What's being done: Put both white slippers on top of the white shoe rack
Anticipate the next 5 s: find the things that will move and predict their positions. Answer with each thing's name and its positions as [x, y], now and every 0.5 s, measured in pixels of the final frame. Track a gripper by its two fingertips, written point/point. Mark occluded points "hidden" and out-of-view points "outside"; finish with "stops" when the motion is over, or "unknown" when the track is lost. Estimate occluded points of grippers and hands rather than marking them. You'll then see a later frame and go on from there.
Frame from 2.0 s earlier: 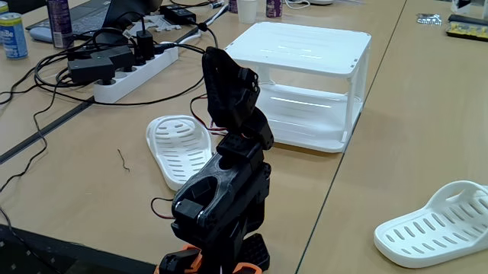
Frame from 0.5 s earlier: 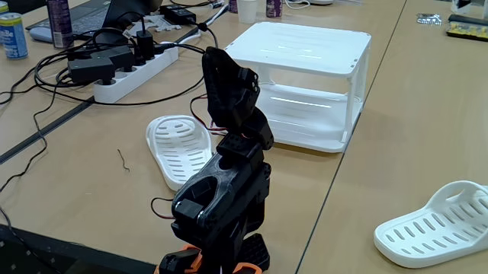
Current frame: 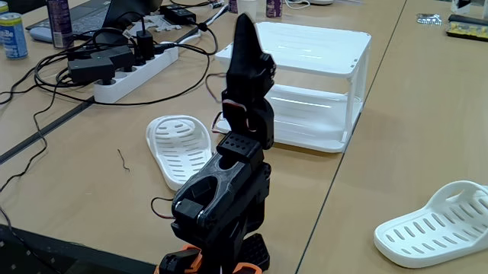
gripper: [247, 13]/[247, 13] outside outside outside outside [484, 197]/[483, 198] [476, 248]/[474, 248] [455, 248]/[453, 249] [441, 224]/[440, 225] [458, 265]/[456, 265] [439, 260]/[437, 260]

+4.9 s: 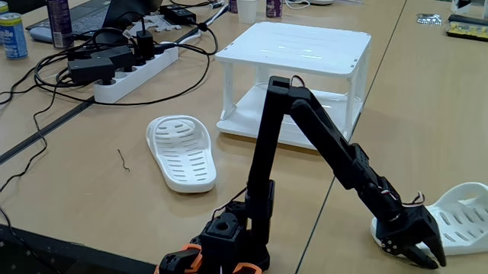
white slipper: [439, 222] [444, 212] [445, 207] stops
gripper: [444, 268]/[443, 268] [420, 214]/[419, 215] [401, 176]/[400, 177] [411, 150]/[410, 151] [319, 132]/[319, 133] [279, 141]/[278, 142] [255, 144]/[255, 145] [251, 148]/[251, 149] [254, 149]/[254, 150] [256, 157]/[255, 158] [239, 172]/[239, 173]

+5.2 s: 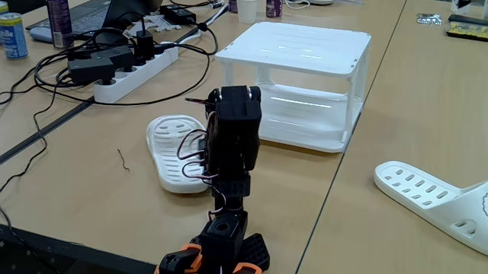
white slipper: [179, 153] [167, 154] [155, 156] [150, 156] [150, 156] [151, 156] [157, 157] [153, 159] [143, 151] [131, 137] [126, 124]
gripper: [218, 173]/[217, 174] [157, 173]/[157, 174] [125, 135]/[125, 136] [177, 115]/[177, 123] [169, 113]/[169, 124] [170, 118]/[169, 129] [172, 114]/[172, 115] [130, 123]/[130, 124] [165, 102]/[165, 104] [142, 88]/[141, 89] [144, 88]/[143, 89]

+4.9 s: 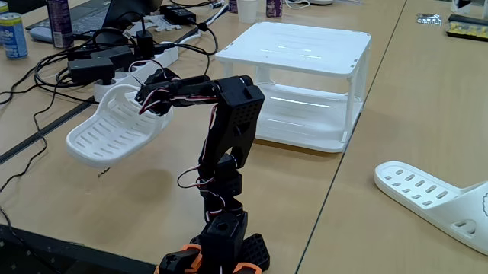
white slipper: [120, 126] [148, 119] [202, 128] [268, 125] [323, 151] [355, 171] [375, 188] [390, 206] [396, 217] [399, 228] [400, 232]
gripper: [144, 88]/[143, 89] [170, 83]/[169, 85] [232, 95]/[231, 96] [298, 101]/[297, 102] [364, 135]/[363, 136] [392, 155]/[390, 155] [411, 177]/[409, 178] [422, 195]/[421, 195] [421, 211]/[417, 211] [465, 164]/[457, 167] [485, 214]/[484, 214]

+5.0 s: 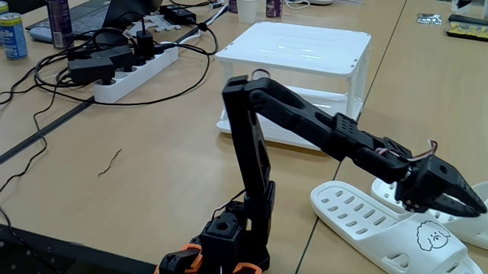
white slipper: [400, 232] [400, 232] [384, 225] [334, 196] [304, 177] [273, 165] [241, 155] [208, 145] stops
gripper: [485, 214]/[484, 214] outside [449, 266]/[448, 267] [388, 211]/[387, 211] [355, 179]/[355, 179] [339, 187]/[338, 188] [288, 158]/[288, 159] [227, 143]/[227, 144] [222, 138]/[220, 147] [244, 139]/[241, 150] [230, 145]/[228, 156]

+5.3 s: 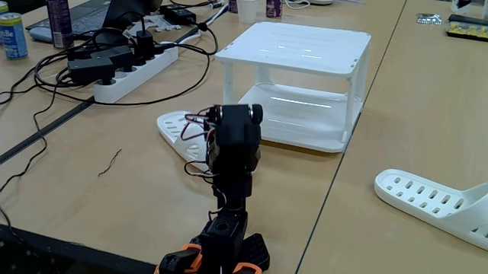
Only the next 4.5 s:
white slipper: [208, 145] [203, 140] [199, 134] [194, 128] [183, 113] [161, 86] [150, 46] [184, 6] [262, 8] [251, 11]
gripper: [226, 136]/[224, 147] [217, 126]/[215, 136] [212, 112]/[210, 123] [198, 114]/[197, 125] [194, 101]/[194, 103] [154, 81]/[154, 82] [149, 28]/[149, 29] outside outside [250, 0]/[249, 2]

